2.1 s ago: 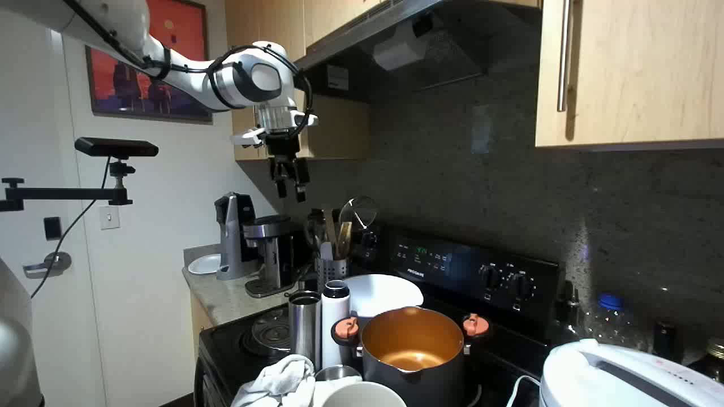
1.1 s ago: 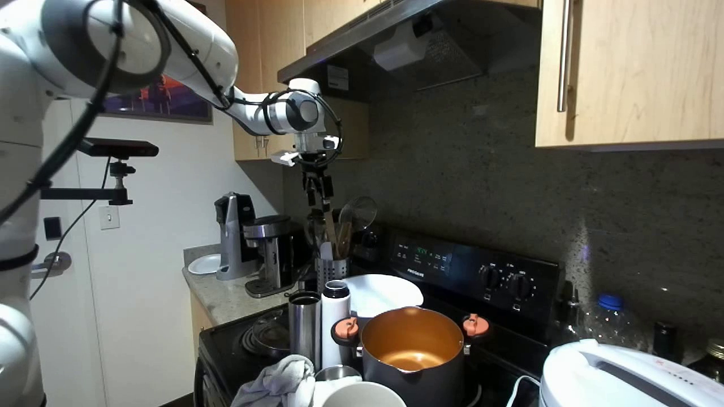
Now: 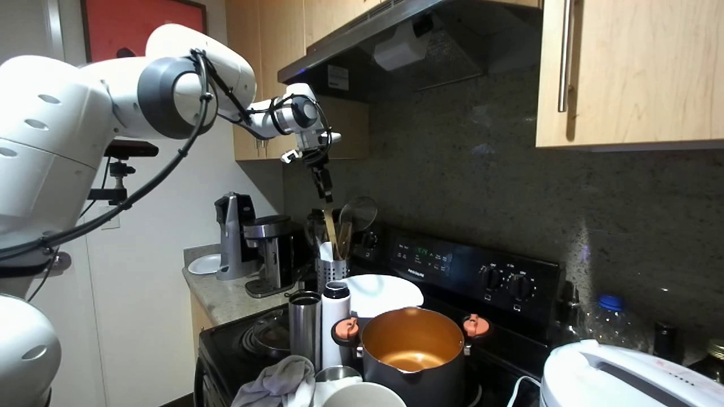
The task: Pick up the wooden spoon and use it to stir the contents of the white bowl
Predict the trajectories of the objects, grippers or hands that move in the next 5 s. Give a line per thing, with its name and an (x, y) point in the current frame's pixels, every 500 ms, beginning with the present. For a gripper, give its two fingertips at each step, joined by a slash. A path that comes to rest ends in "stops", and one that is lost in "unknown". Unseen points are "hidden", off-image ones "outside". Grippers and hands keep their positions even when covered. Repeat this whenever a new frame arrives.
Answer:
wooden spoon: (335, 244) (335, 244) (335, 244) (335, 244) (334, 242) (332, 235) (331, 230) (330, 222) (327, 215) (332, 212) (338, 211)
gripper: (330, 202)/(323, 198) (328, 212)/(324, 209) (330, 215)/(329, 214) (328, 214)/(327, 213) (327, 211)/(327, 211) (324, 203)/(323, 203) (322, 199)/(321, 199) (319, 188)/(318, 188) (315, 179)/(314, 179) (313, 171)/(312, 170) (318, 165)/(317, 164)

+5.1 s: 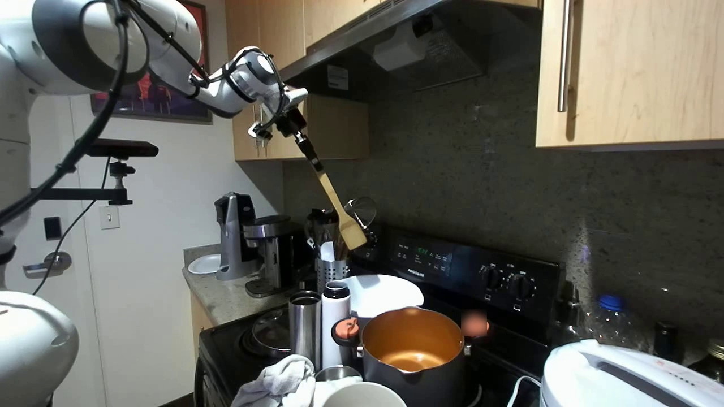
wooden spoon: (339, 210) (364, 244) (369, 268) (366, 276) (365, 276) (362, 275) (358, 274) (354, 273) (363, 271) (368, 267) (356, 273)
gripper: (321, 169)/(321, 169) (349, 204)/(349, 204) (361, 235)/(360, 234) (353, 242)/(353, 241) (352, 239)/(352, 238) (357, 239)/(357, 239) (353, 236)/(353, 235) (345, 234)/(345, 234) (350, 230)/(351, 230) (354, 230)/(355, 229) (347, 236)/(347, 235)

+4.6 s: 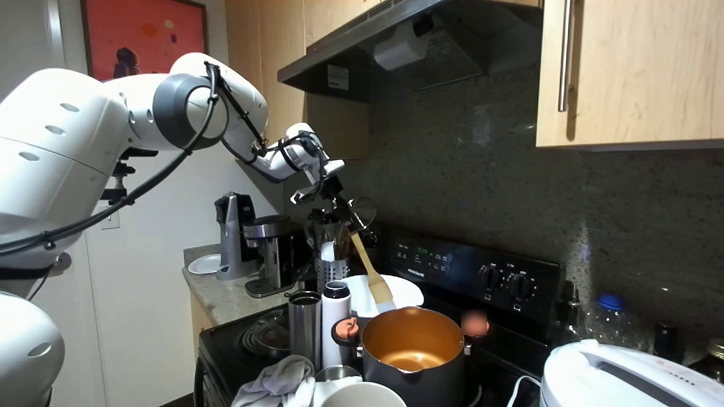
wooden spoon: (369, 267) (354, 274) (350, 277) (350, 277) (351, 278) (352, 278) (354, 278) (355, 275) (355, 259) (354, 244) (352, 236)
gripper: (353, 230)/(354, 229) (345, 238)/(345, 237) (343, 240)/(344, 240) (348, 238)/(348, 238) (347, 241)/(348, 241) (343, 245)/(343, 245) (345, 243)/(345, 243) (347, 241)/(347, 242) (346, 238)/(346, 238) (342, 207)/(343, 207) (341, 193)/(341, 192)

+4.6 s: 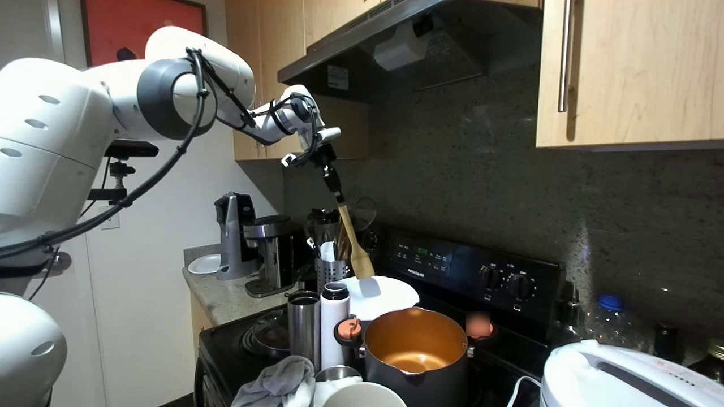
wooden spoon: (354, 241) (351, 235) (348, 230) (346, 222) (344, 213) (338, 216) (331, 219) (326, 225) (324, 235) stops
gripper: (342, 202)/(342, 201) (340, 192)/(340, 191) (340, 193)/(341, 192) (337, 189)/(338, 187) (335, 178)/(336, 176) (329, 180)/(329, 178) (324, 186)/(324, 184) (320, 193)/(320, 192) (320, 207)/(320, 206) stops

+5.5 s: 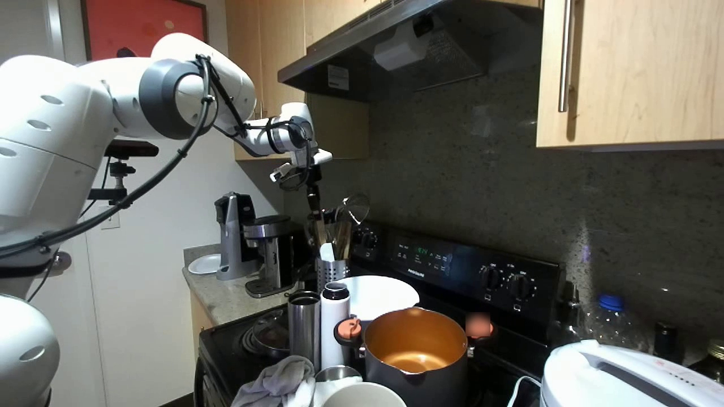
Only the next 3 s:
gripper: (319, 218)/(319, 216) (321, 224)/(322, 217) (327, 213)/(327, 205) (332, 200)/(332, 193) (321, 201)/(322, 195) (290, 200)/(293, 198) (268, 189)/(276, 189)

